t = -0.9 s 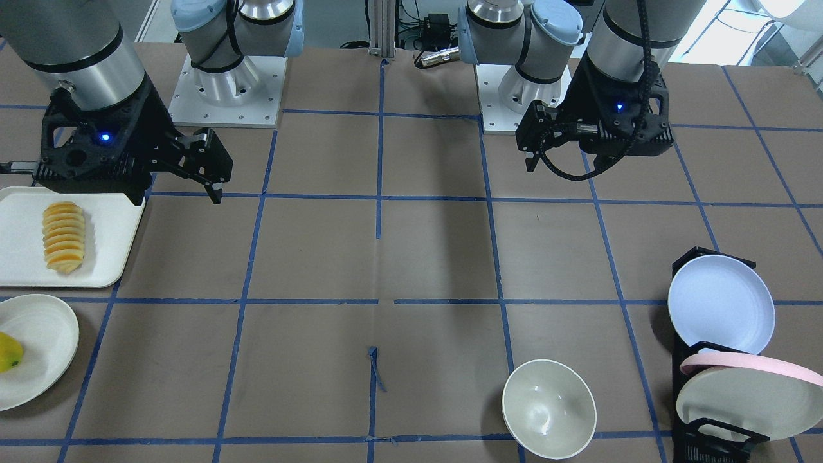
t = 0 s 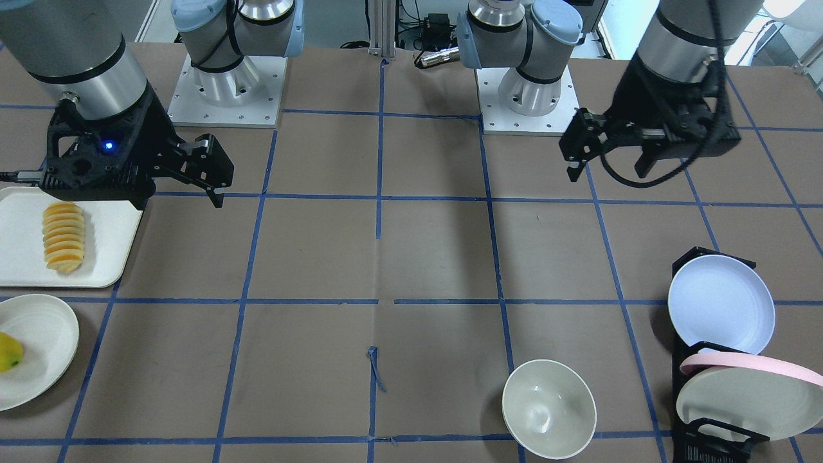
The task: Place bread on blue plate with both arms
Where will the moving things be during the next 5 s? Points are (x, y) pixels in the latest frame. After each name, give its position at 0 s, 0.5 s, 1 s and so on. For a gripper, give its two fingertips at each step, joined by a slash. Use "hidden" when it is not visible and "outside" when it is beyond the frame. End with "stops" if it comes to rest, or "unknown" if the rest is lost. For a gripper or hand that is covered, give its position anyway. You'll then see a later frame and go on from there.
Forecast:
blue plate: (721, 305) (721, 305) (721, 305) (721, 304) (716, 294) (711, 283) (703, 272) (642, 258) (573, 254) (483, 272) (393, 291)
ridged yellow bread: (64, 237) (64, 237) (64, 237) (64, 237) (64, 237) (64, 237) (64, 237) (66, 237) (66, 239) (60, 245) (54, 251)
robot's left gripper: (637, 173)/(576, 177) (753, 200)/(714, 220) (792, 252)/(765, 274) (782, 282)/(760, 302) (758, 288)/(753, 293) (754, 280)/(754, 280) (745, 253)/(745, 253) (714, 234)/(714, 234) (620, 242)/(620, 242) (509, 269)/(509, 269) (434, 282)/(434, 282)
robot's right gripper: (218, 204)/(147, 206) (175, 211)/(107, 208) (96, 207)/(36, 207) (64, 214)/(5, 223) (79, 216)/(28, 233) (76, 225)/(27, 244) (83, 226)/(36, 246) (90, 227)/(45, 247) (75, 241)/(52, 248) (57, 249)/(47, 251) (65, 257)/(56, 259)

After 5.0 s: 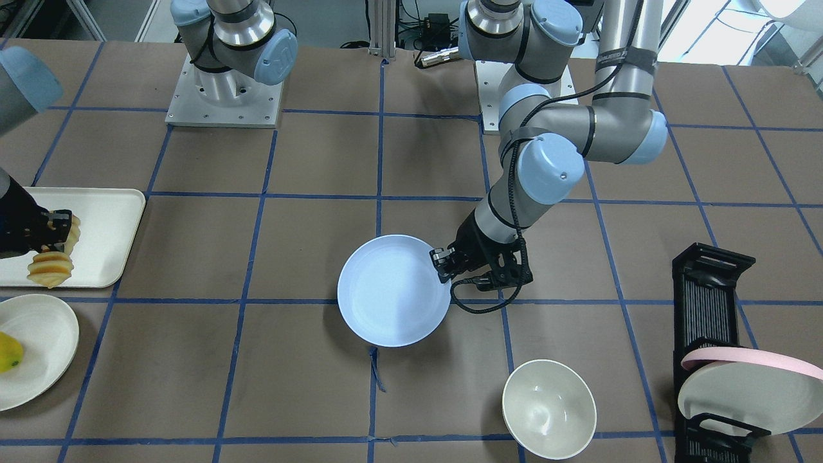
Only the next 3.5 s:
blue plate: (393, 291) (389, 295) (384, 300) stops
ridged yellow bread: (54, 251) (128, 256) (203, 262) (277, 268) (350, 283) (373, 293) stops
robot's left gripper: (434, 282)/(434, 282) (433, 297)/(424, 297) (468, 278)/(423, 283) (529, 194)/(472, 194) (588, 160)/(528, 156) (592, 149)/(532, 148) stops
robot's right gripper: (65, 257)/(56, 259) (124, 261)/(117, 262) (205, 270)/(199, 270) (310, 270)/(305, 271) (367, 289)/(362, 289) (387, 296)/(366, 295) (384, 301)/(335, 302) (271, 261)/(208, 264)

